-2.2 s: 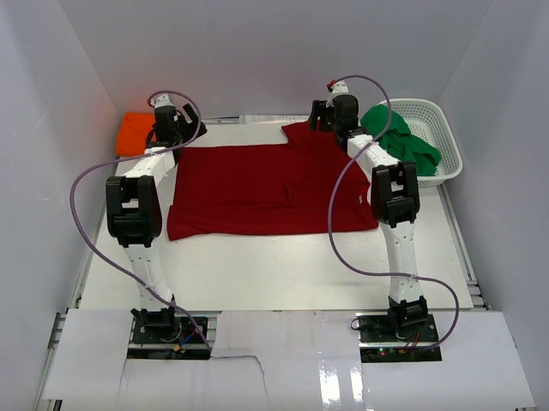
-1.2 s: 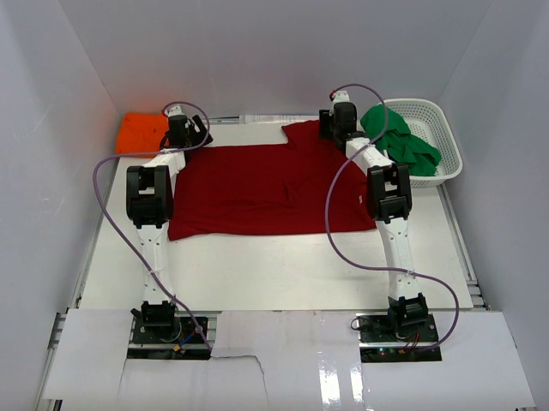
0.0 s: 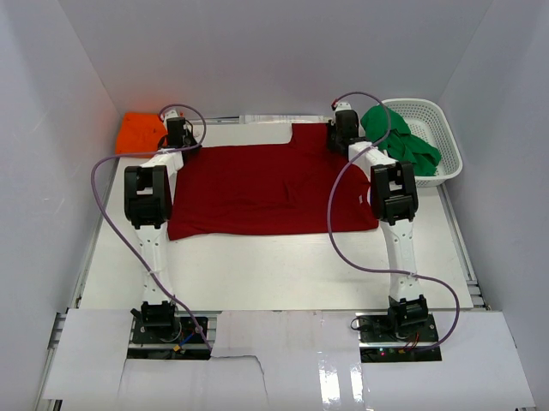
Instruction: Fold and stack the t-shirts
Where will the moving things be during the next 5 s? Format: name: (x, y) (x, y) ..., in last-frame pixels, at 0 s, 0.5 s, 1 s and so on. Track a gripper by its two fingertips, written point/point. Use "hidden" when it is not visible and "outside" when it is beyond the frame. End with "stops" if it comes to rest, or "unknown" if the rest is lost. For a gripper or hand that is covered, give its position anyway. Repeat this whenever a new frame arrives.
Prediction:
robot's left gripper: (195, 148)/(196, 147) (192, 156)/(195, 154) (190, 171)/(193, 169) (186, 146)/(197, 140) (183, 138)/(194, 133) (184, 146)/(195, 141) (183, 146)/(195, 142) (182, 151)/(194, 146) (185, 150)/(195, 146) (186, 150)/(187, 150) (186, 146)/(186, 146)
robot's right gripper: (330, 142)/(330, 142) (331, 148)/(331, 148) (331, 163)/(332, 163) (326, 153)/(337, 152) (328, 130)/(341, 130) (334, 138)/(347, 138) (336, 138)/(344, 138) (340, 138)/(341, 138) (340, 137)/(341, 137) (340, 137)/(341, 137) (339, 128)/(339, 128)

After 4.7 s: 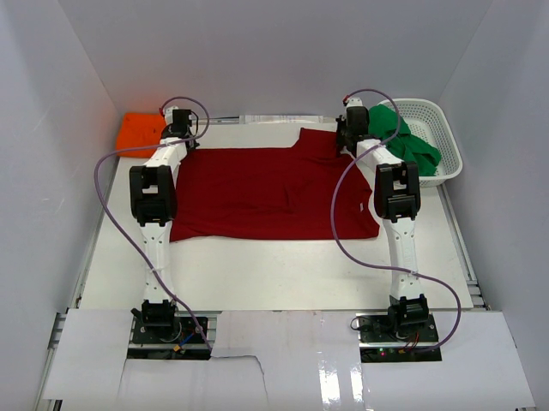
dark red t-shirt: (278, 190) (277, 187) (277, 186) (276, 196) (274, 204) stops
robot's left gripper: (186, 149)/(186, 149) (185, 142)/(185, 142) (178, 150)/(178, 150) (176, 166)/(176, 166) (176, 175)/(176, 175) (166, 209)/(189, 197) (182, 175)/(205, 166) (189, 181)/(211, 173) stops
robot's right gripper: (340, 137)/(340, 137) (339, 118)/(339, 118) (342, 122)/(342, 122) (345, 142)/(345, 142) (346, 172)/(346, 172) (348, 195)/(368, 194) (323, 187)/(338, 185) (311, 182)/(322, 181) (309, 186)/(311, 185) (297, 194)/(302, 193) (309, 205)/(322, 204)

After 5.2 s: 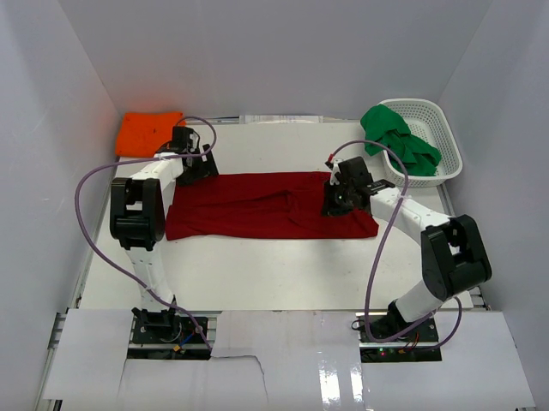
dark red t-shirt: (273, 205) (269, 204) (266, 205) (271, 212) (274, 213) (274, 213) (274, 213) (275, 214) (276, 209) (278, 199) (279, 187)
robot's left gripper: (193, 183)/(215, 176) (191, 190)/(213, 182) (198, 232)/(221, 220) (243, 275)/(267, 264) (268, 234)/(294, 225) (215, 273)/(241, 262) (216, 287)/(242, 277) (232, 283)/(232, 283) (236, 282)/(236, 282) (243, 233)/(243, 233) (245, 198)/(245, 198)
robot's right gripper: (322, 214)/(323, 213) (328, 220)/(328, 220) (326, 180)/(326, 180) (305, 156)/(308, 156) (308, 164)/(316, 163) (308, 269)/(318, 268) (303, 296)/(314, 296) (305, 295)/(305, 295) (304, 295)/(304, 295) (303, 251)/(303, 251) (306, 214)/(306, 214)

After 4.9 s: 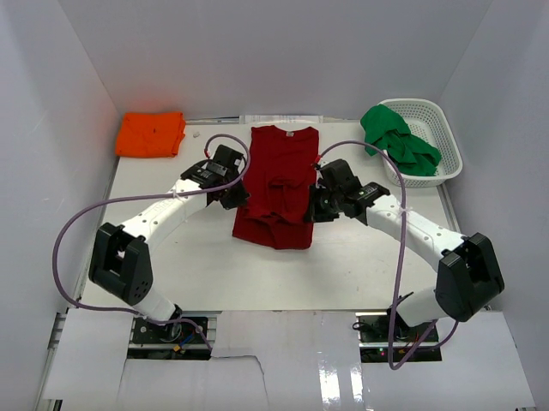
dark red t-shirt: (279, 188) (279, 184) (279, 183) (280, 182) (280, 182) (280, 182) (280, 182) (280, 182) (278, 187) (272, 203) (271, 205)
robot's left gripper: (245, 203)/(245, 203) (250, 184)/(250, 184) (249, 183)/(253, 181) (232, 165)/(255, 154) (218, 227)/(241, 217) (222, 228)/(244, 219) (227, 219)/(244, 212) (233, 225)/(241, 221) (242, 220)/(242, 220) (240, 252)/(240, 252) (235, 244)/(235, 244)
robot's right gripper: (305, 219)/(305, 219) (309, 200)/(309, 200) (308, 186)/(314, 186) (312, 180)/(322, 179) (313, 236)/(322, 235) (305, 233)/(311, 234) (305, 233)/(305, 233) (305, 232)/(305, 232) (305, 235)/(305, 235) (315, 257)/(315, 257) (308, 228)/(308, 228)

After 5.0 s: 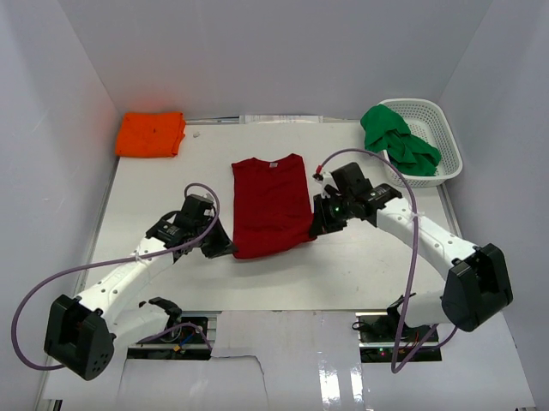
dark red t-shirt: (271, 206) (271, 192) (267, 182) (268, 178) (268, 178) (268, 178) (268, 177) (269, 175) (270, 175) (273, 176) (276, 177)
robot's left gripper: (236, 250)/(236, 250) (238, 193)/(238, 193) (232, 162)/(232, 162) (238, 152)/(238, 152) (215, 143)/(232, 128) (249, 137)/(249, 137) (259, 155)/(259, 155) (250, 134)/(250, 134) (242, 136)/(242, 136) (230, 175)/(242, 166) (233, 176)/(248, 165)
robot's right gripper: (310, 234)/(310, 234) (305, 199)/(305, 199) (302, 166)/(302, 166) (299, 161)/(300, 161) (310, 153)/(321, 153) (288, 145)/(288, 145) (285, 158)/(285, 158) (288, 152)/(288, 152) (265, 167)/(265, 167) (272, 188)/(278, 189) (275, 171)/(283, 171)

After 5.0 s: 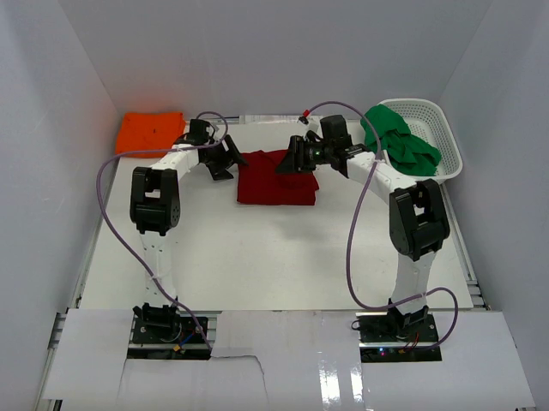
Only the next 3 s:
dark red t-shirt: (276, 177) (280, 178) (228, 152) (183, 130) (167, 123) (159, 125) (160, 133)
robot's left gripper: (233, 176)/(248, 165) (258, 174)/(258, 174) (214, 144)/(214, 144) (160, 112)/(160, 112) (150, 105)/(150, 105) (127, 110)/(127, 110) (106, 117)/(125, 102)
robot's right gripper: (275, 171)/(283, 171) (282, 169)/(290, 169) (289, 180)/(297, 180) (292, 186)/(299, 186) (290, 190)/(297, 189) (285, 199)/(292, 198) (282, 204)/(289, 203)

